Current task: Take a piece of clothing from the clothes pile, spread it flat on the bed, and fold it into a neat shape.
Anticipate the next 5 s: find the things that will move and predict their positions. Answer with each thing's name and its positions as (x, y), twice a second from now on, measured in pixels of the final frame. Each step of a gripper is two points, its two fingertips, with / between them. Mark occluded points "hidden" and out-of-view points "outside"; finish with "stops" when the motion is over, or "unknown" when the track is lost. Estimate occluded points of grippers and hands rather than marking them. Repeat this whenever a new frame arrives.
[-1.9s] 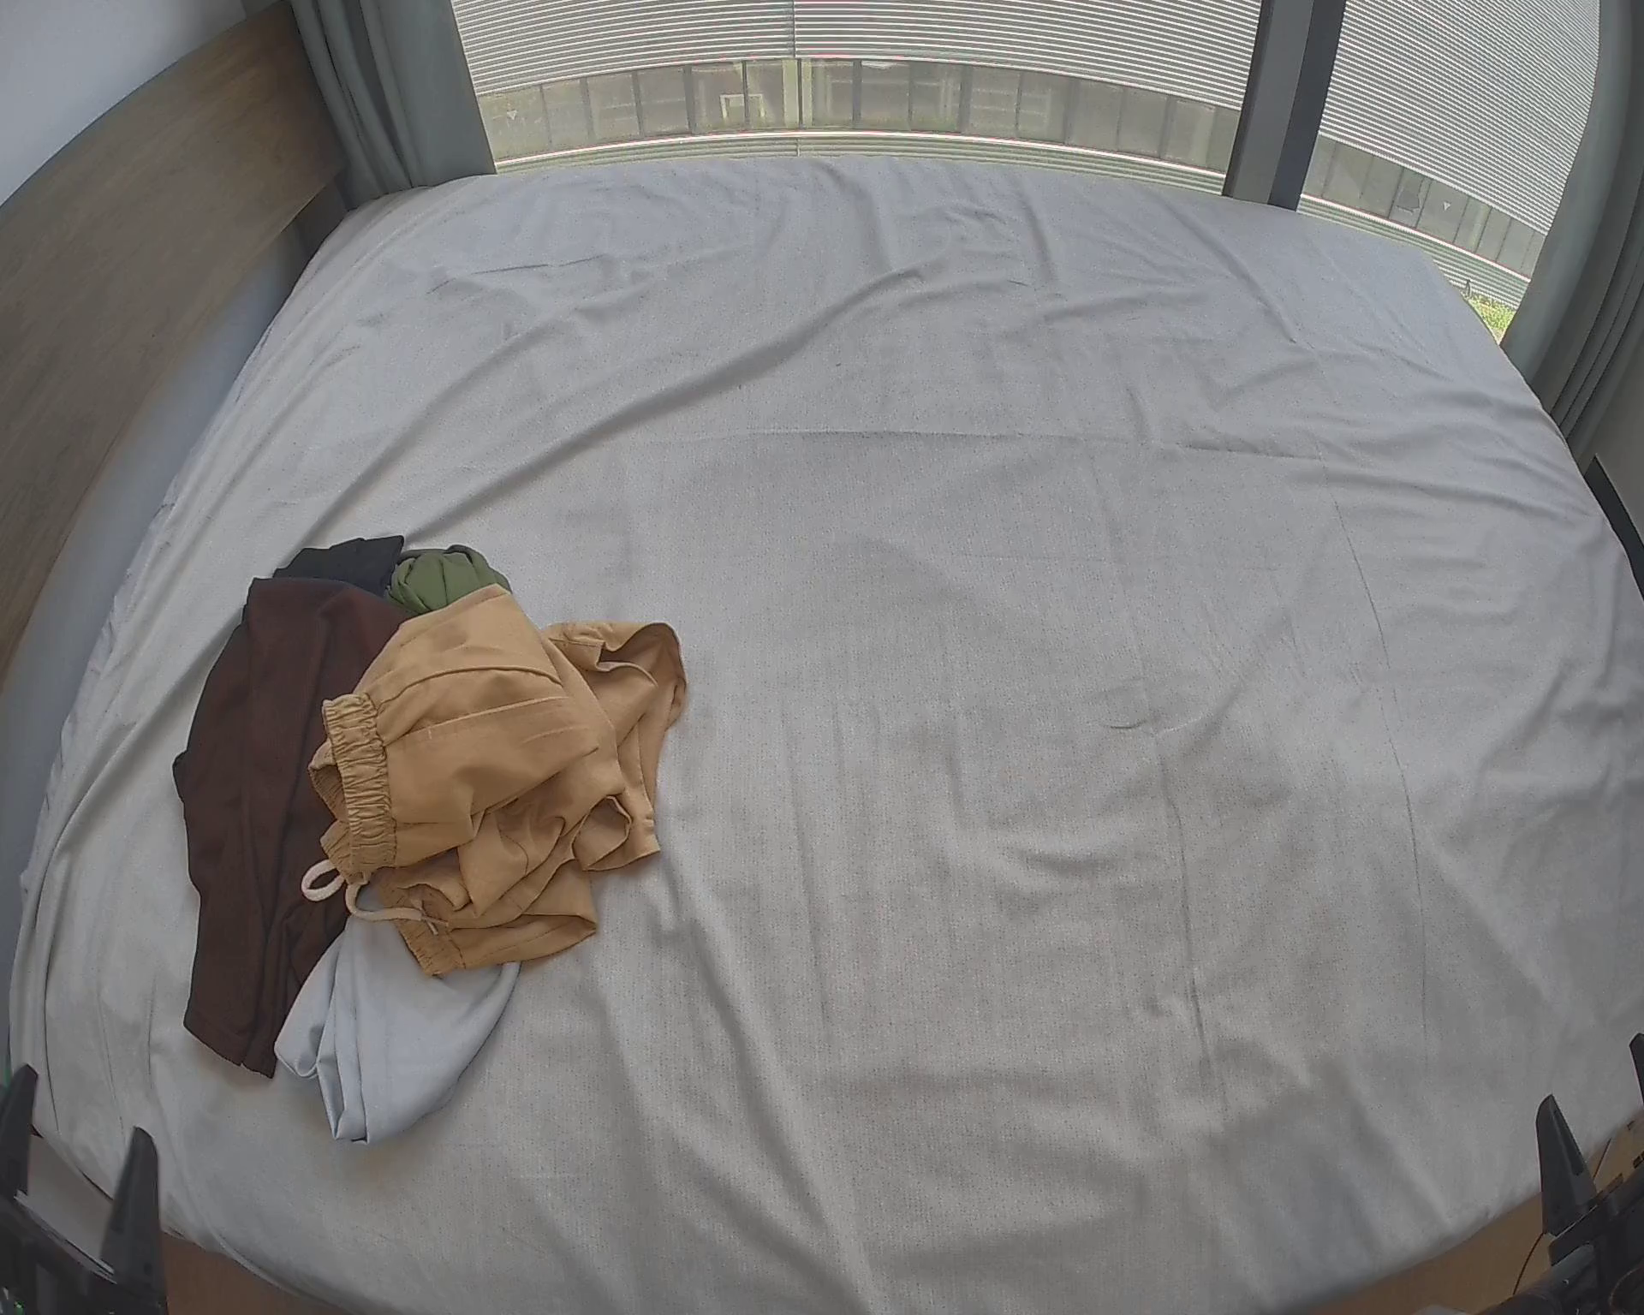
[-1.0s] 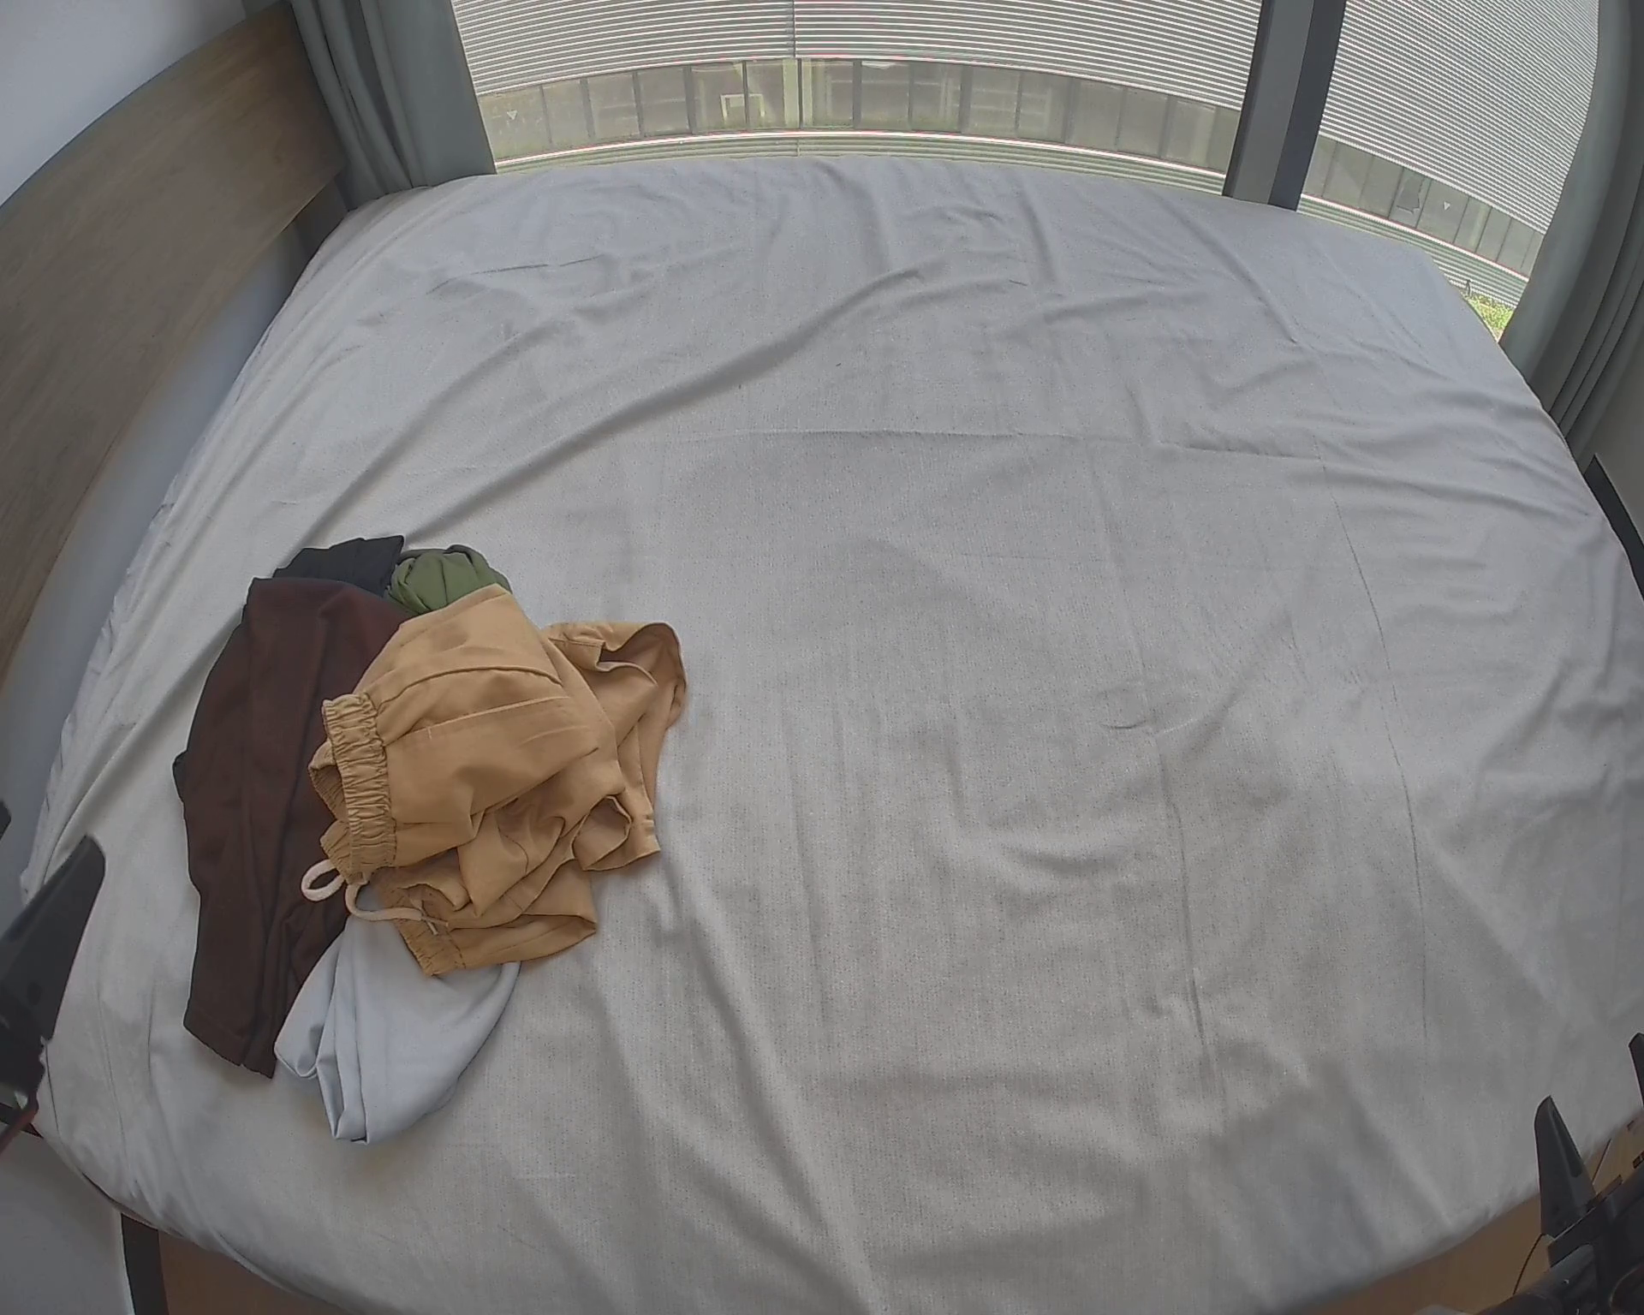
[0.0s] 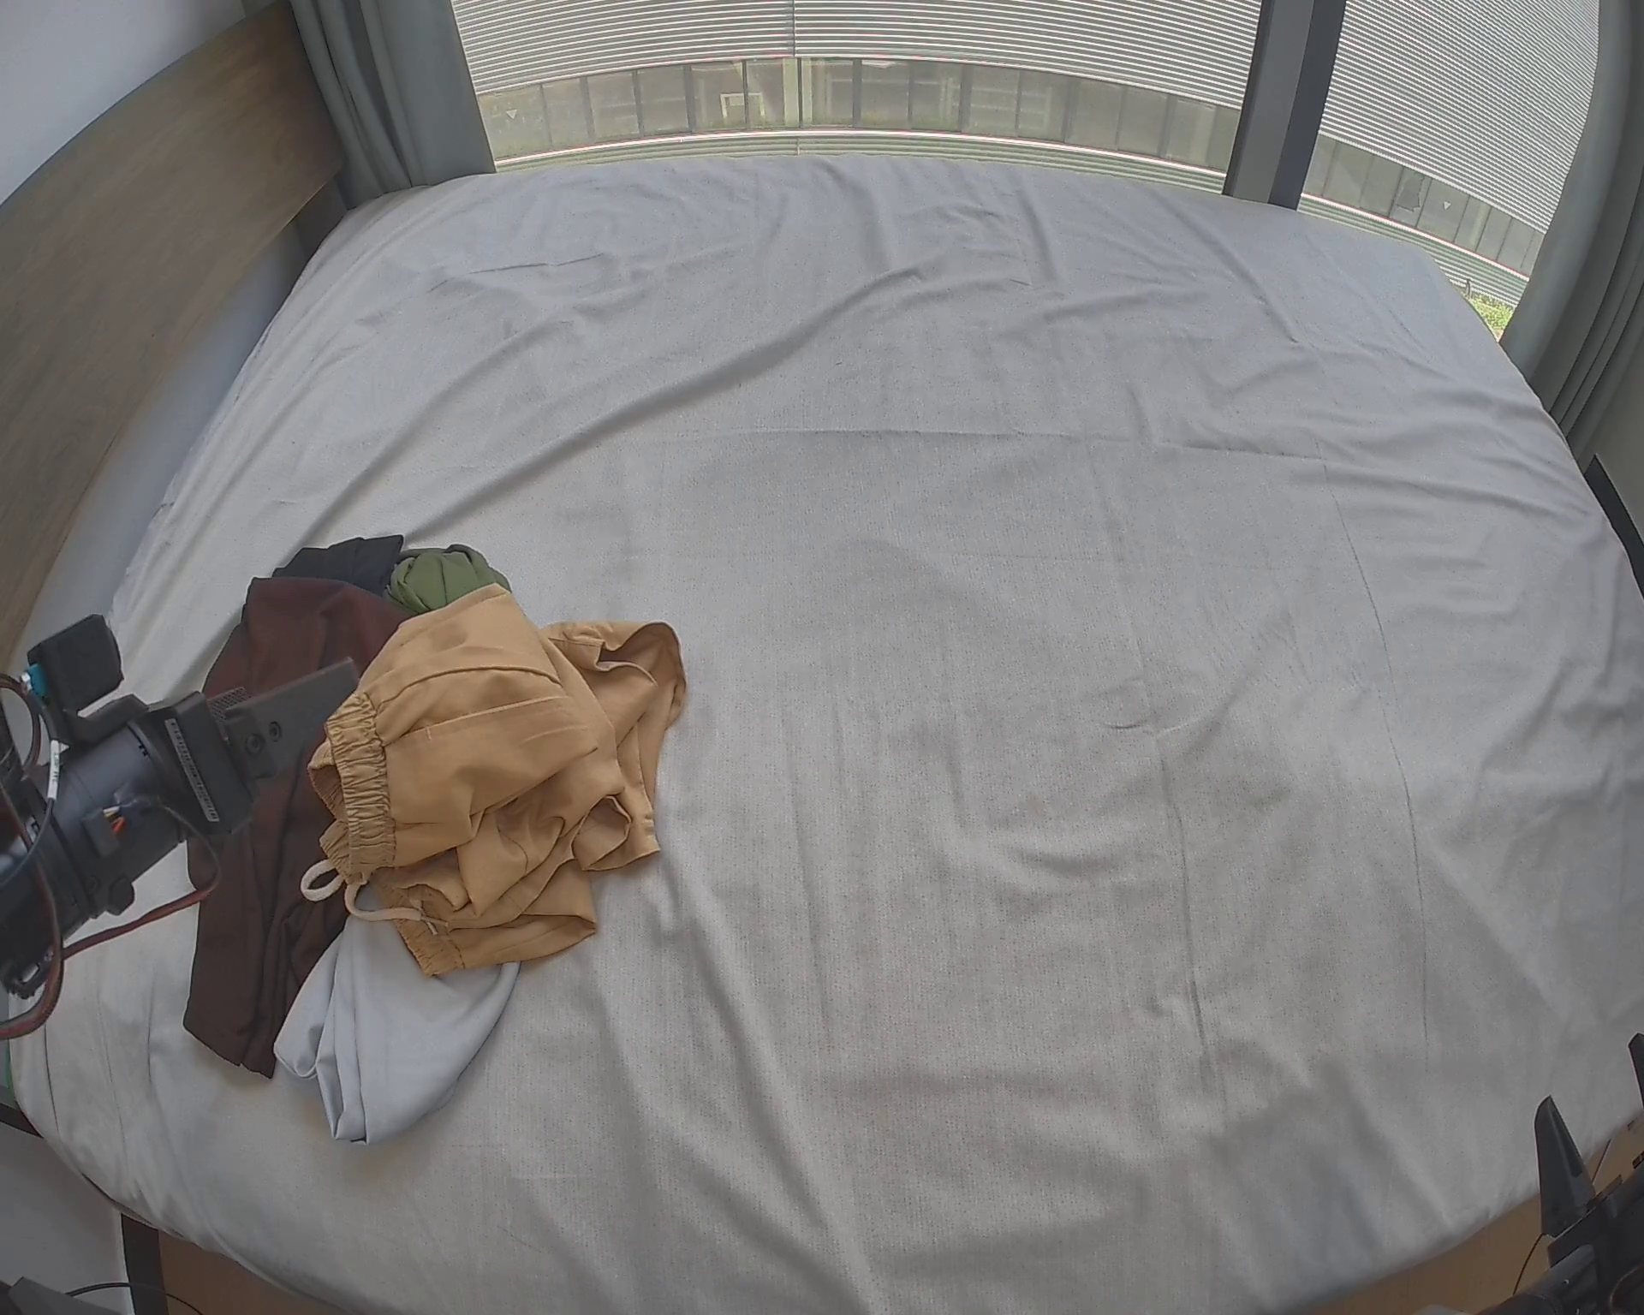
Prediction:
tan drawstring shorts: (498, 776) (498, 776) (498, 776) (498, 776) (498, 776) (500, 772) (505, 765) (510, 757) (529, 722) (653, 724) (699, 729)
robot's left gripper: (242, 691)/(346, 669) (286, 744)/(382, 711) (319, 760)/(406, 715) (347, 740)/(426, 683) (366, 734)/(445, 679) (378, 740)/(456, 683) (418, 717)/(424, 713) (451, 645)/(456, 642) (496, 511)/(500, 509) (591, 484)/(595, 483) (671, 455)/(676, 454)

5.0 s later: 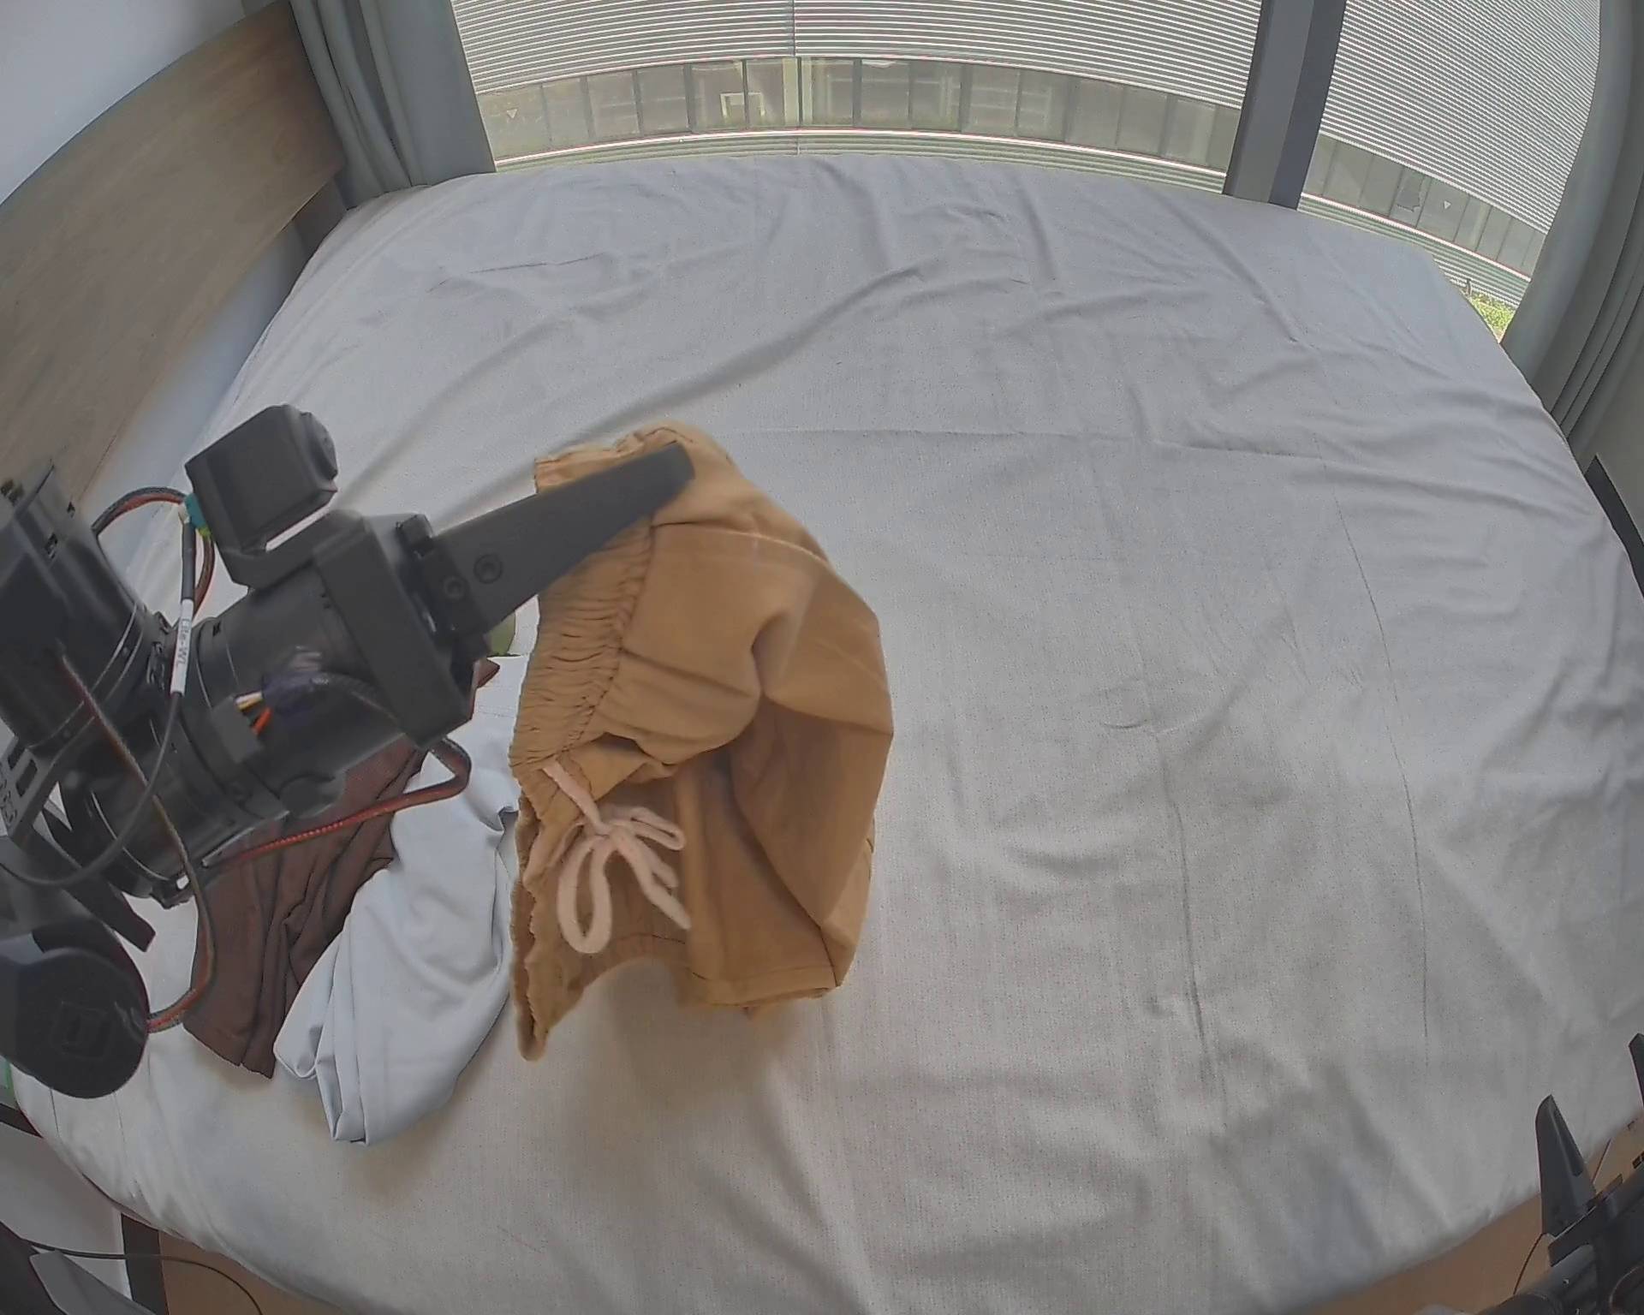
tan drawstring shorts: (699, 729) (766, 674) (832, 606) (870, 598) (862, 573) (854, 568) (861, 603) (867, 638) stops
robot's left gripper: (671, 455)/(676, 454) (753, 289)/(756, 284) (799, 120)/(801, 111) (803, 136)/(805, 127) (807, 86)/(810, 78) (822, 130)/(826, 122) (831, 185)/(835, 179) (822, 284)/(827, 280) (828, 325)/(834, 322) (820, 303)/(825, 299) (804, 288)/(809, 285)
robot's right gripper: (1554, 1092)/(1639, 1034) (1554, 1092)/(1639, 1034) (1554, 1092)/(1639, 1034) (1554, 1092)/(1639, 1034) (1555, 1091)/(1639, 1034) (1555, 1091)/(1639, 1034) (1556, 1090)/(1639, 1034) (1556, 1090)/(1640, 1033) (1638, 1014)/outside (1633, 775)/outside (1378, 727)/(1416, 740)

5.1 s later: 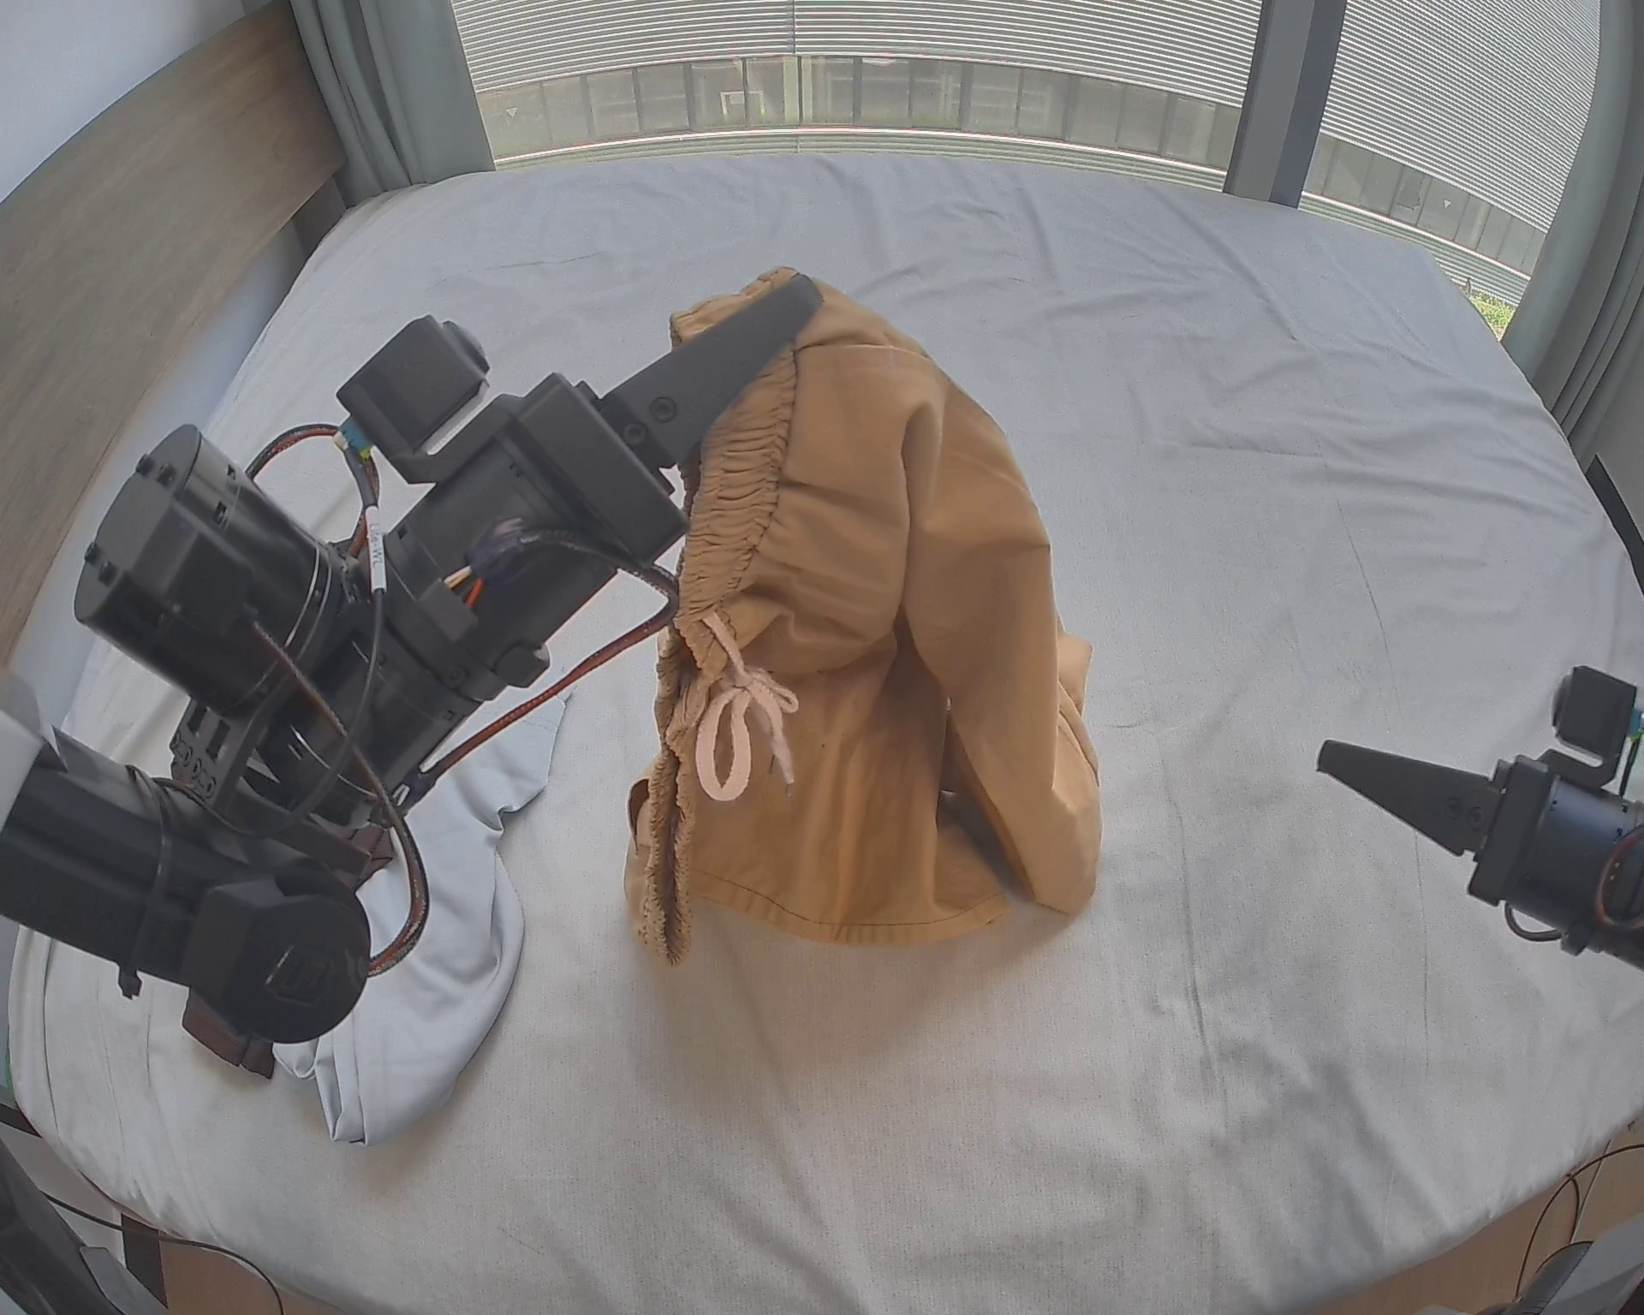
tan drawstring shorts: (858, 639) (845, 632) (837, 632) (830, 632) (819, 645) (819, 646) (834, 672) (858, 713) (882, 754) (887, 783) (894, 794)
robot's left gripper: (799, 288)/(805, 284) (752, 267)/(757, 264) (736, 262)/(740, 258) (716, 267)/(720, 264) (698, 293)/(703, 290) (693, 301)/(698, 298) (693, 327)/(697, 324) (691, 447)/(695, 445) (676, 602)/(681, 601) (667, 669)/(672, 669) (668, 677)/(672, 677)
robot's right gripper: (1334, 742)/(1381, 755) (1202, 828)/(1272, 835) (1130, 823)/(1197, 854) (1080, 822)/(1136, 865) (1050, 823)/(1104, 863) (1022, 821)/(1071, 854) (1050, 835)/(1052, 837) (1178, 725)/(1180, 727) (1256, 690)/(1257, 691) (1175, 839)/(1177, 840) (1172, 813)/(1206, 833)

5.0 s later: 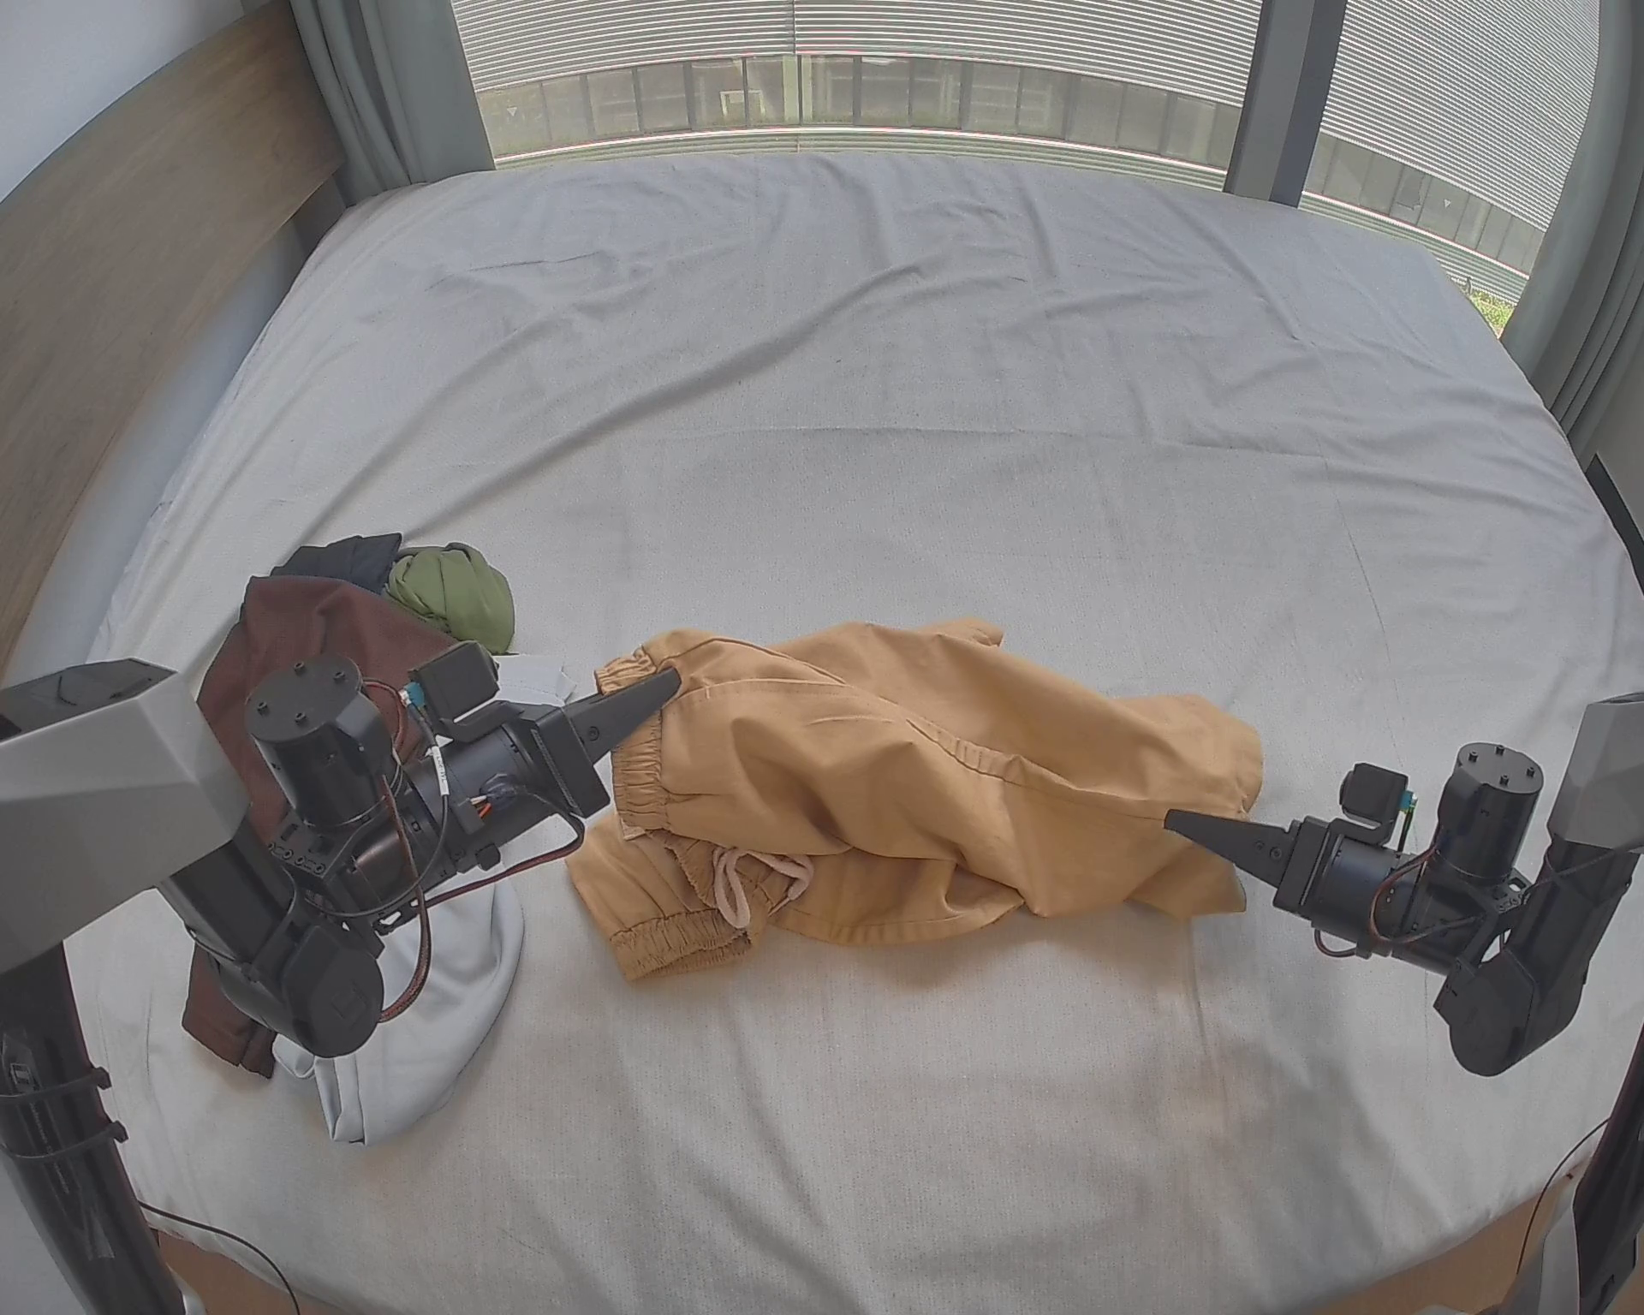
tan drawstring shorts: (894, 794) (896, 794) (896, 791) (896, 791) (896, 791) (896, 791) (884, 717) (873, 652) (873, 629) (870, 613) (869, 598)
robot's left gripper: (668, 677)/(672, 677) (668, 669)/(672, 669) (668, 656)/(672, 656) (669, 658)/(674, 658) (669, 658)/(674, 658) (671, 659)/(675, 659) (659, 561)/(663, 561) (571, 398)/(574, 396) (531, 375)/(533, 373) (465, 379)/(467, 377) (436, 380)/(438, 378)
robot's right gripper: (1172, 813)/(1206, 833) (1189, 785)/(1219, 812) (1202, 810)/(1217, 828) (1186, 834)/(1201, 837) (1145, 862)/(1167, 855) (1161, 845)/(1163, 845) (1190, 750)/(1190, 750) (1261, 608)/(1261, 608) (1334, 521)/(1332, 521) (1379, 472)/(1378, 473) (1413, 443)/(1412, 444)

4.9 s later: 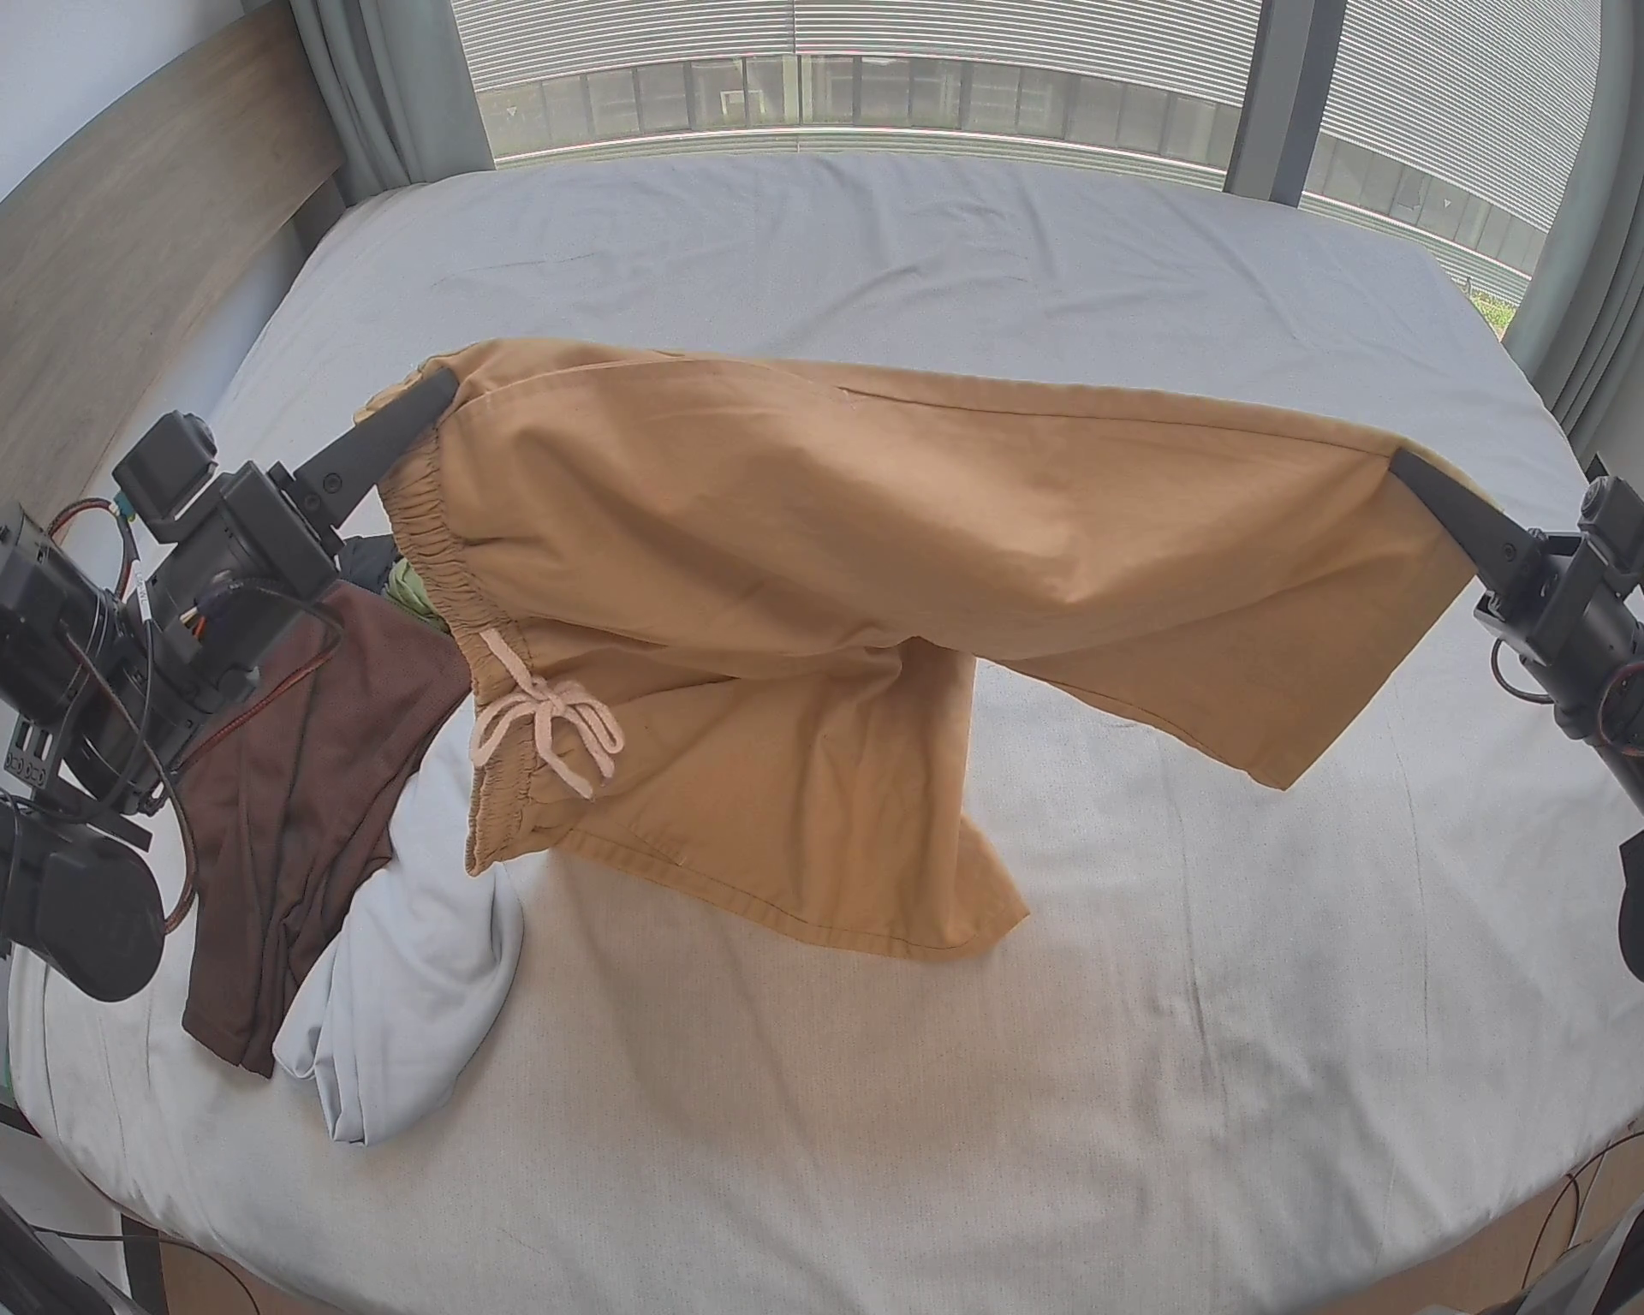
tan drawstring shorts: (868, 601) (870, 588) (871, 586) (860, 598) (873, 598) (870, 607) (864, 613) (861, 620) (840, 634) (819, 688) (819, 688)
robot's left gripper: (440, 380)/(442, 378) (426, 382)/(428, 380) (420, 386)/(422, 384) (409, 396)/(410, 393) (445, 369)/(447, 366) (502, 368)/(506, 365) (529, 374)/(533, 372) (547, 381)/(551, 378) (534, 401)/(583, 371) (526, 425)/(590, 381) (497, 496)/(562, 449)
robot's right gripper: (1406, 448)/(1404, 449) (1428, 434)/(1426, 436) (1430, 434)/(1429, 435) (1418, 452)/(1416, 453) (1368, 453)/(1367, 454) (1306, 440)/(1306, 441) (1265, 439)/(1266, 440) (1250, 430)/(1251, 431) (1241, 406)/(1256, 425) (1223, 445)/(1250, 476) (1171, 590)/(1209, 604)

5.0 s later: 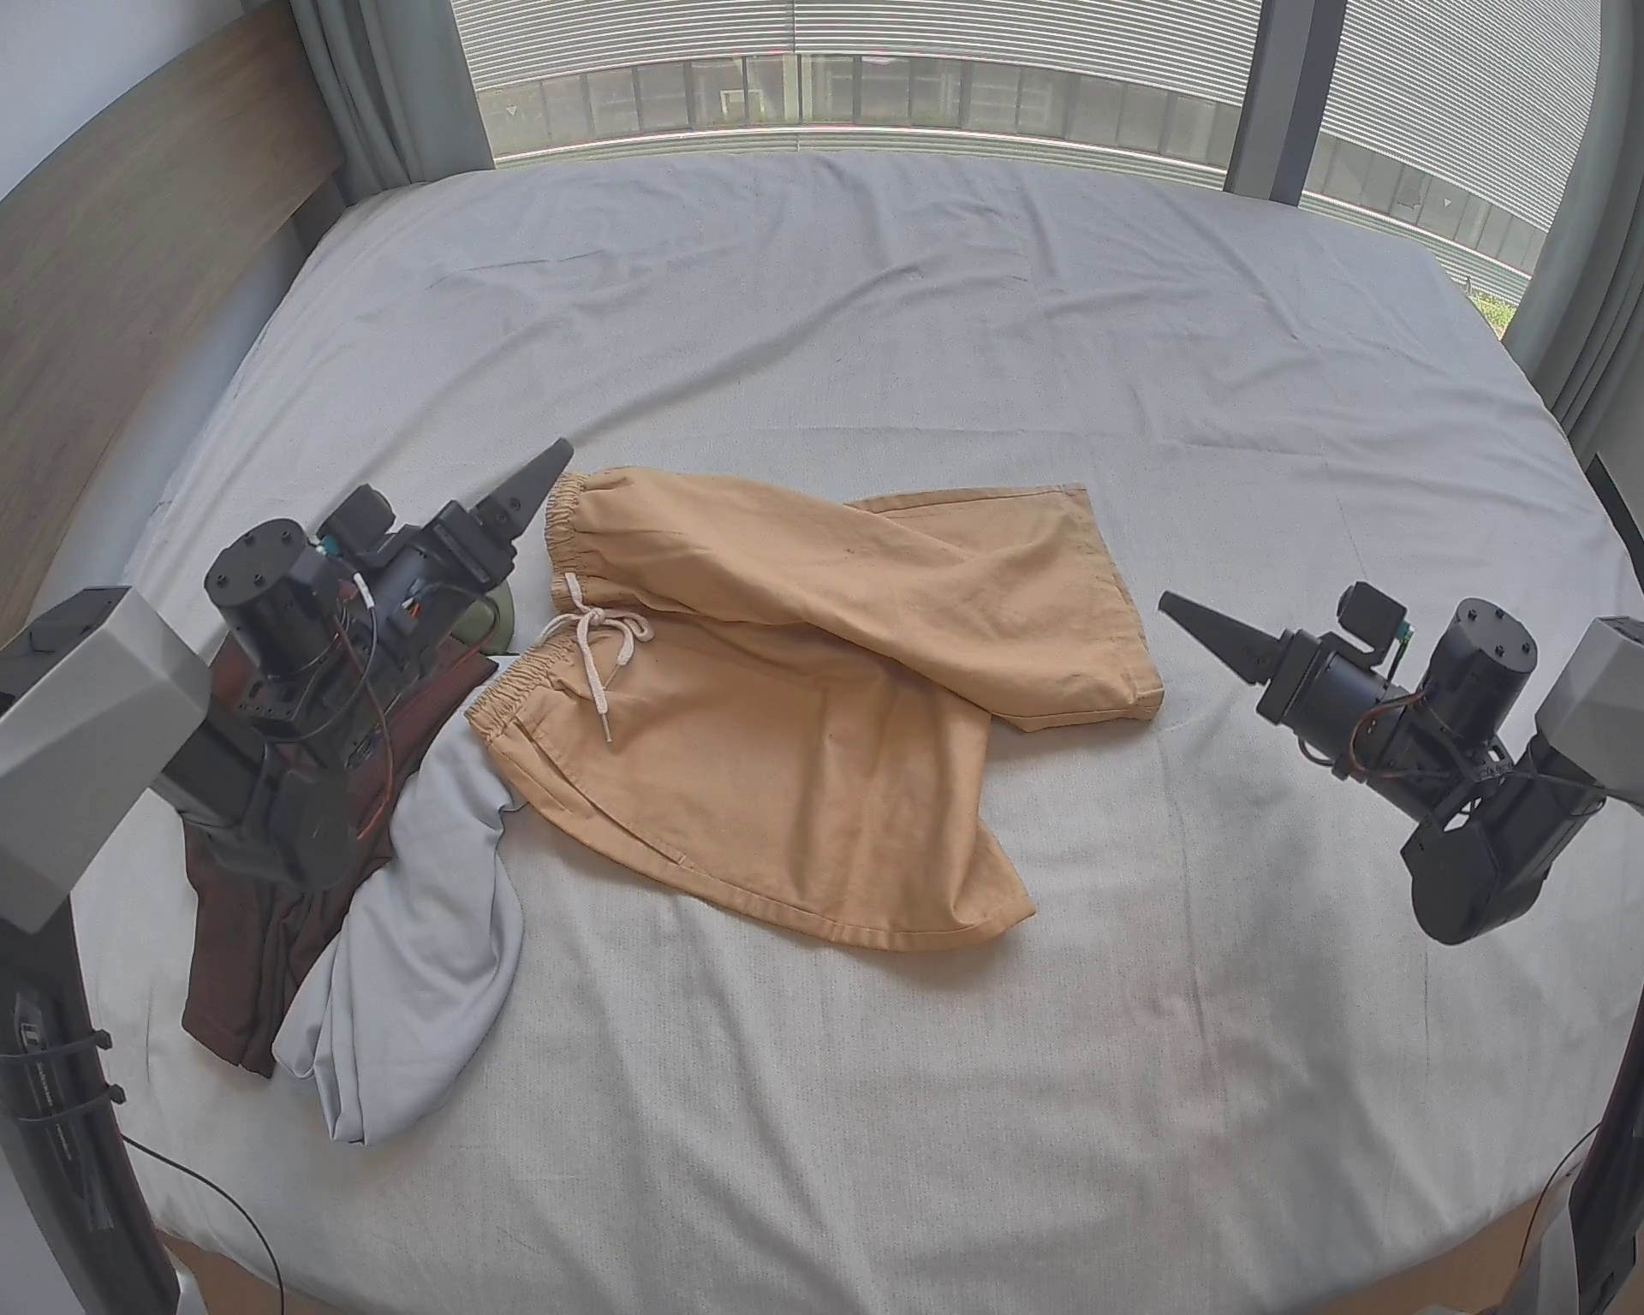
robot's left gripper: (497, 496)/(562, 449) (483, 613)/(537, 581) (493, 657)/(549, 634) stops
robot's right gripper: (1171, 590)/(1209, 604) (1088, 742)/(1136, 731) (1040, 833)/(1093, 817) (1029, 876)/(1087, 845) (1015, 942)/(1072, 890) (988, 926)/(1046, 878) (1010, 904)/(1015, 900) (1029, 896)/(1032, 894) (1062, 923)/(1065, 920) (1083, 960)/(1086, 957) (1032, 842)/(1035, 839)

